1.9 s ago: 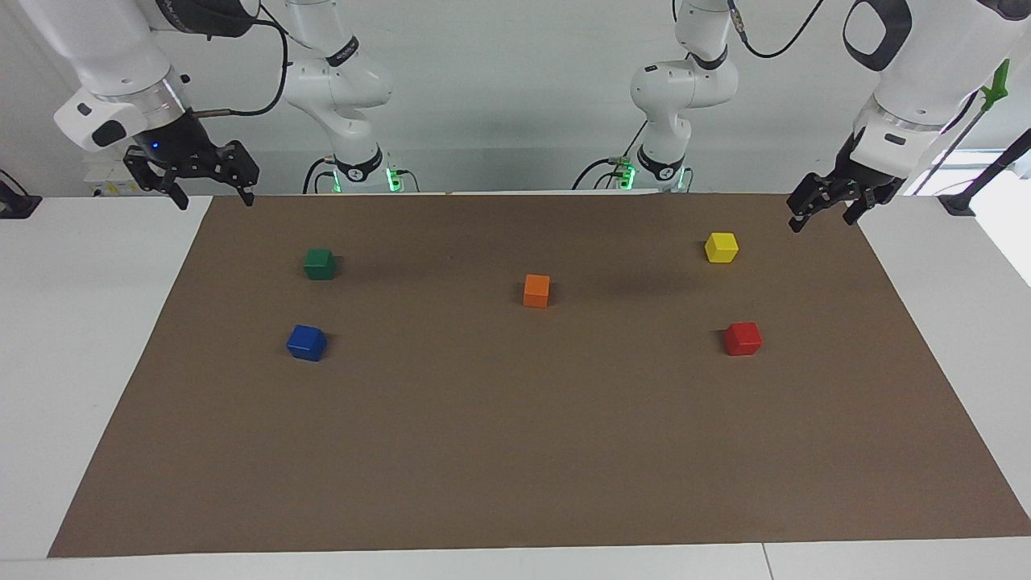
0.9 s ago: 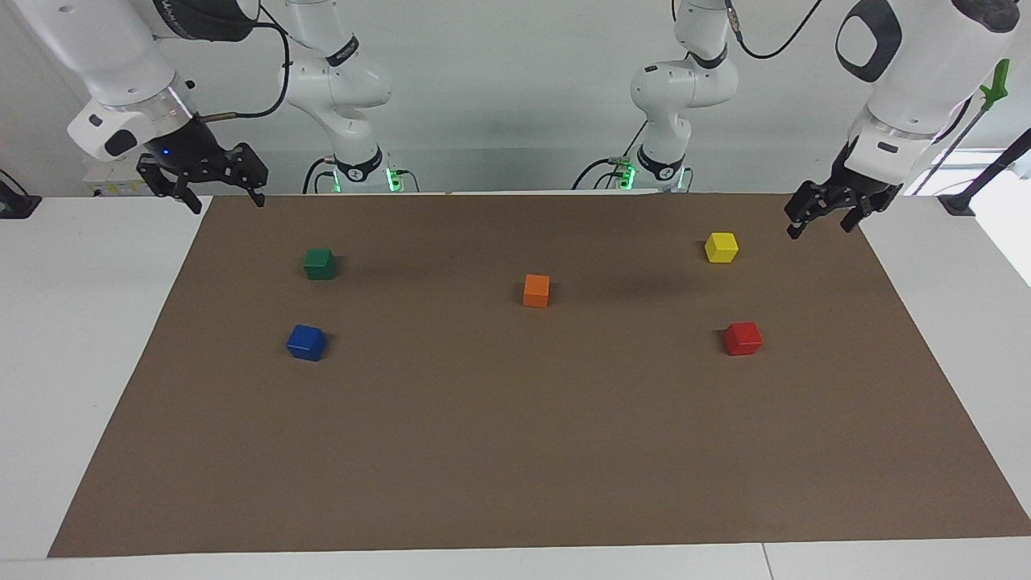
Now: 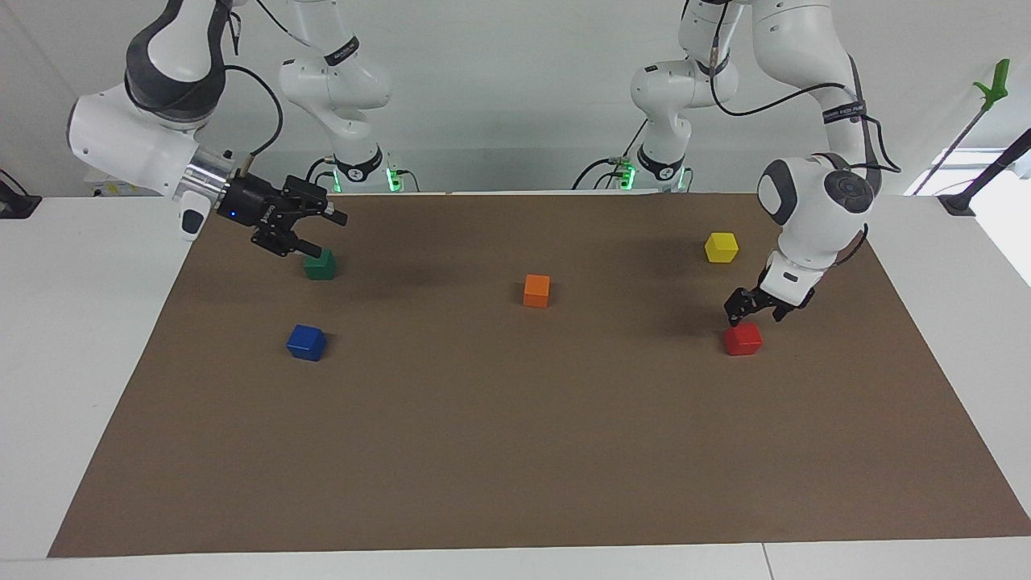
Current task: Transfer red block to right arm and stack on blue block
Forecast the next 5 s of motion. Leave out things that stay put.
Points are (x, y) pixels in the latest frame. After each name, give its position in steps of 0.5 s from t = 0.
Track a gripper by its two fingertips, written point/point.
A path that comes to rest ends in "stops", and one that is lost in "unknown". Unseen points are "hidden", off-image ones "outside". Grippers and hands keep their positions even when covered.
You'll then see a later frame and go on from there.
red block: (743, 338) (744, 337) (743, 319) (644, 253) (583, 213) (553, 198) (536, 192) stops
robot's left gripper: (734, 324)/(775, 318) (730, 337)/(754, 334) (728, 320)/(748, 311) (628, 247)/(641, 233) (569, 219)/(571, 197) (544, 211)/(540, 187) (534, 205)/(529, 182) (535, 205)/(529, 182) (538, 207)/(532, 183) (539, 206)/(533, 182) (541, 209)/(531, 169)
robot's right gripper: (322, 252)/(346, 222) (376, 244)/(378, 207) (442, 211)/(425, 172) (474, 198)/(442, 166) (506, 202)/(471, 178) (524, 216)/(489, 193) (548, 208)/(512, 185) (556, 202)/(519, 181) (557, 189)/(532, 176) stops

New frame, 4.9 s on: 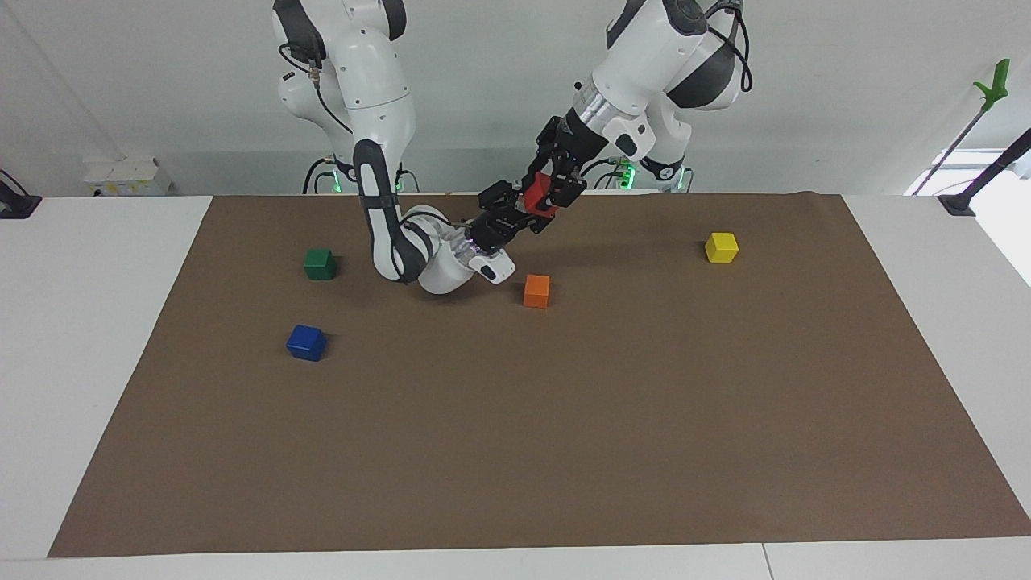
red block: (540, 195) (536, 201) (513, 236) (477, 268) (439, 283) (379, 288) (325, 296) (300, 312) (297, 324) (299, 330) (293, 333)
robot's left gripper: (540, 208)/(531, 174) (550, 206)/(538, 167) (631, 218)/(608, 179) (739, 244)/(732, 212) (752, 231)/(787, 212) (783, 237)/(830, 224) (750, 234)/(802, 225) (752, 234)/(801, 225) (760, 220)/(809, 212) stops
robot's right gripper: (558, 189)/(535, 176) (555, 195)/(533, 181) (529, 233)/(514, 216) (487, 267)/(484, 250) (441, 283)/(453, 266) (378, 289)/(401, 274) (310, 289)/(341, 285) (290, 312)/(322, 311) (285, 320)/(315, 320) (291, 324)/(320, 327) (286, 328)/(314, 332)

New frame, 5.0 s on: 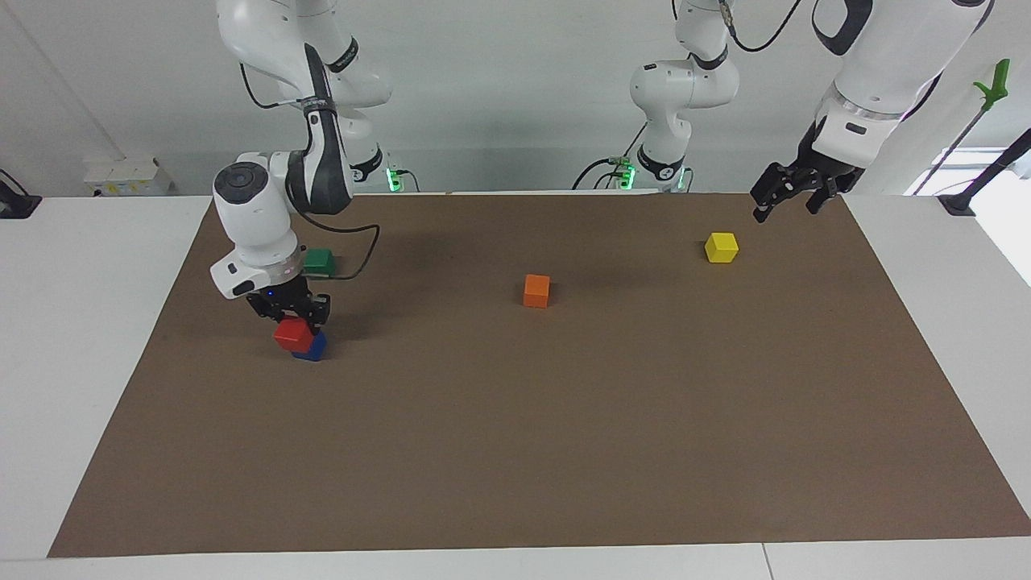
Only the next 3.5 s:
robot's right gripper: (287, 328)/(314, 332) (292, 326)/(318, 330) (283, 322)/(325, 328) (269, 316)/(316, 324) (251, 277)/(305, 283) (227, 233)/(287, 229) (192, 209)/(254, 205) (184, 207)/(243, 205)

